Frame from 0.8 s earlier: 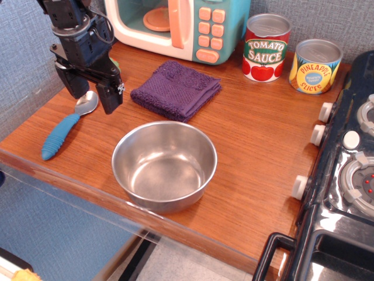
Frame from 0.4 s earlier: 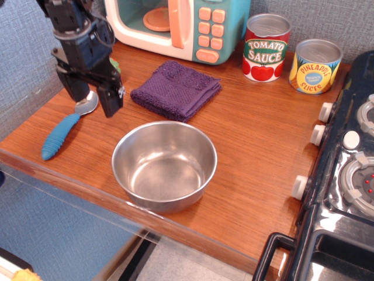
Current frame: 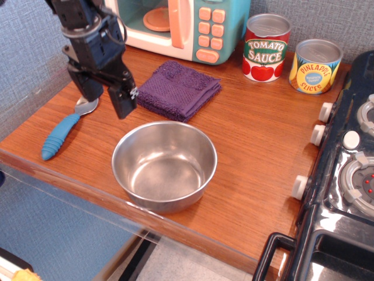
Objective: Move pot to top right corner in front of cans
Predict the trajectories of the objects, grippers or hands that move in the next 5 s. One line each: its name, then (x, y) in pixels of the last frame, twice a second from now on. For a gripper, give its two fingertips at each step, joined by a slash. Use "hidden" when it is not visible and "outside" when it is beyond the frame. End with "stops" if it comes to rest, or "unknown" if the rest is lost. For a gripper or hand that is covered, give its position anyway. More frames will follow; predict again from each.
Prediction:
silver metal pot: (164, 167) (164, 167) (164, 167) (159, 163) (161, 159) (173, 156) (186, 153) (208, 133) (237, 102) (245, 107) (257, 108)
black robot gripper: (92, 100)/(123, 118) (98, 123)/(131, 143) (94, 140)/(129, 160) (102, 153)/(126, 167) (112, 158)/(128, 167) (126, 151)/(139, 159) (140, 145)/(149, 150) (163, 126)/(171, 131) (191, 100)/(200, 104) (200, 105)/(209, 109) (213, 106)/(221, 110)

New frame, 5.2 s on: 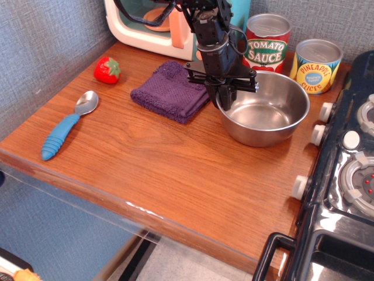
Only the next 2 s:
black robot gripper: (218, 107)/(226, 110) (208, 105)/(228, 108) (181, 95)/(208, 103) (155, 85)/(188, 98) (138, 80)/(176, 95)

